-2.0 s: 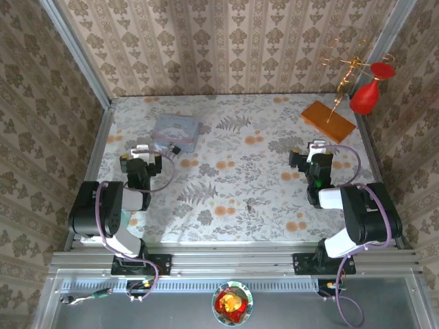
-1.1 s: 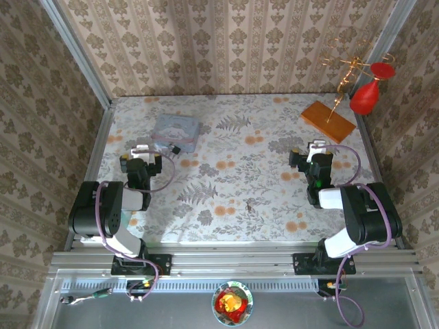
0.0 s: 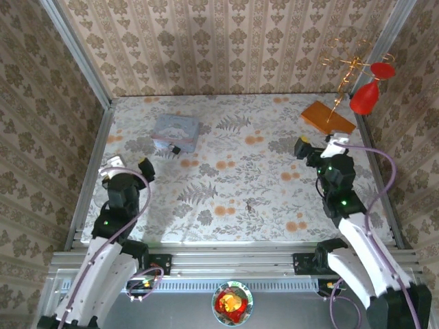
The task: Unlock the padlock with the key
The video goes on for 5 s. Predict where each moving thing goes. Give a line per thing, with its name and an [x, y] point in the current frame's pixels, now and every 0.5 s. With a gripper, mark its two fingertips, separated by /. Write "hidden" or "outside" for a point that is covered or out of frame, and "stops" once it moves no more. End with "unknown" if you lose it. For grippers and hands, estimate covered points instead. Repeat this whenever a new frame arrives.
small metal key: [249, 206] [249, 206] hidden hidden hidden hidden hidden [210, 187] [206, 184] [202, 181] [203, 180]
robot's left gripper: [117, 172]/[142, 160] [153, 172]/[177, 170] [165, 174]/[189, 176] [166, 172]/[189, 175] [166, 173]/[190, 176] [167, 172]/[190, 175] [184, 171]/[201, 176] [198, 177]/[206, 180] [201, 178]/[207, 180] [200, 171]/[203, 171] [202, 172]/[204, 172]
robot's right gripper: [304, 137]/[330, 140] [290, 161]/[311, 166] [252, 199]/[266, 198] [248, 206]/[254, 207] [247, 208]/[251, 208] [243, 205]/[244, 205] [225, 189]/[225, 188] [210, 188]/[211, 188] [208, 186]/[209, 186] [204, 184]/[204, 183] [205, 182]/[205, 181]

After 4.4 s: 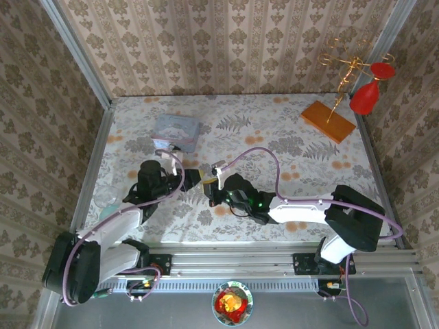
small metal key: [202, 182] [203, 180] [203, 179] [205, 177] [209, 172] [212, 168] [216, 166] [220, 165] [221, 164] [221, 164] [236, 162]
robot's left gripper: [199, 171]/[203, 172] [201, 171]/[204, 172] [204, 173]/[204, 173] [198, 166]/[199, 166] [212, 170]/[212, 170] [214, 161]/[214, 161] [216, 153]/[216, 153] [218, 154]/[218, 154] [220, 156]/[220, 156] [221, 157]/[222, 157] [196, 151]/[205, 147]
robot's right gripper: [204, 184]/[205, 184] [205, 182]/[205, 182] [205, 181]/[205, 181] [214, 179]/[219, 177] [215, 171]/[218, 171] [215, 169]/[217, 170] [217, 168]/[218, 169] [223, 166]/[224, 168] [223, 167]/[224, 168] [223, 167]/[223, 167] [238, 166]/[239, 167]

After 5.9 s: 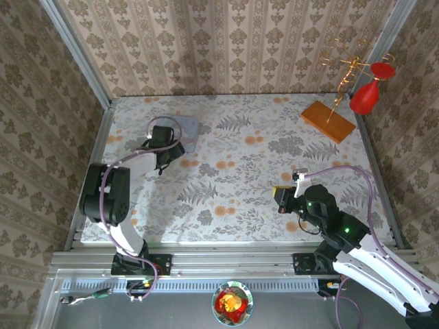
light blue tin box: [176, 133] [176, 127] [176, 126] [179, 132] [186, 142] [198, 154] [210, 166] [211, 167] [211, 165] [213, 165] [218, 165]
small metal key: [273, 186] [275, 189] [275, 189] [272, 189] [268, 188] [266, 187] [265, 187] [262, 187] [258, 188] [251, 190] [241, 193]
robot's left gripper: [167, 155]/[178, 149] [170, 146]/[181, 140] [174, 146]/[183, 143] [176, 146]/[182, 144] [197, 168]/[203, 167] [214, 187]/[220, 187] [208, 193]/[221, 194] [209, 191]/[218, 192] [214, 185]/[219, 185] [218, 185]/[220, 185] [223, 186]/[225, 185]
robot's right gripper: [275, 188]/[275, 188] [277, 191]/[277, 190] [276, 191]/[277, 191] [273, 191]/[274, 191] [269, 190]/[270, 190] [269, 190]/[269, 190] [267, 190]/[268, 190] [264, 190]/[264, 190] [261, 191]/[261, 191] [254, 192]/[254, 192] [243, 197]/[243, 197]

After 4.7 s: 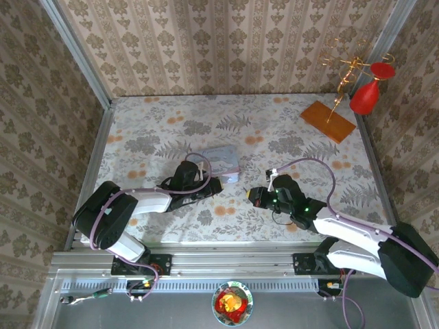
light blue tin box: [215, 166] [219, 164] [222, 161] stops
small metal key: [246, 191] [237, 195] [234, 193] [234, 187] stops
robot's left gripper: [220, 186]/[222, 186] [226, 183]/[227, 182] [227, 180]/[228, 179] stops
robot's right gripper: [248, 194]/[249, 194] [240, 198]/[240, 198] [237, 195]/[237, 195] [237, 187]/[237, 188] stops

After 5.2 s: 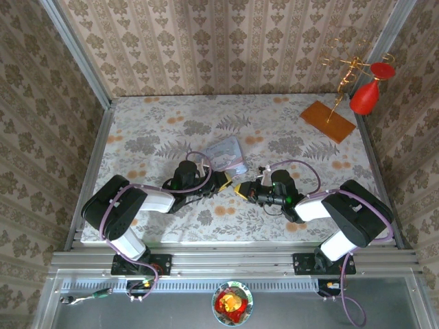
robot's right gripper: [236, 189]/[237, 189] [235, 187]/[235, 187] [232, 187]/[232, 187] [233, 185]/[233, 186] [234, 185]/[234, 185] [236, 182]/[236, 183] [237, 180]/[237, 180] [237, 181]/[237, 181] [240, 182]/[240, 183] [238, 186]/[238, 186] [239, 187]/[239, 187]

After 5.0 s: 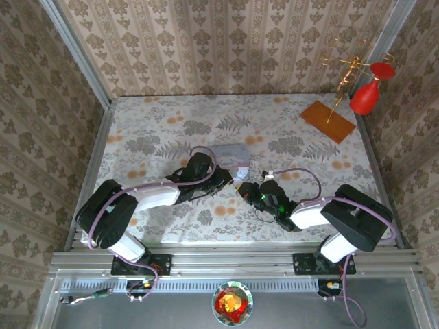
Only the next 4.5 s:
small black padlock: [230, 182] [232, 184] [233, 185] [232, 184] [231, 184] [226, 185] [223, 184] [223, 190] stops
small metal key: [235, 186] [235, 187] [235, 187] [235, 186] [234, 186] [229, 189] [226, 188] [227, 195] [226, 197] hidden
robot's left gripper: [231, 180]/[232, 179] [233, 184]/[234, 182] [233, 184]/[235, 183] [232, 184]/[234, 183] [232, 184]/[234, 182] [226, 184]/[228, 182] [222, 182]/[224, 181] [225, 188]/[227, 187] [224, 192]/[226, 191] [225, 193]/[227, 192]
robot's right gripper: [239, 187]/[239, 187] [240, 185]/[240, 186] [239, 185]/[240, 185] [237, 185]/[238, 185] [238, 185]/[238, 186] [239, 182]/[249, 185] [242, 201]/[260, 193] [237, 211]/[254, 197] [230, 209]/[242, 198] [226, 200]/[233, 194]

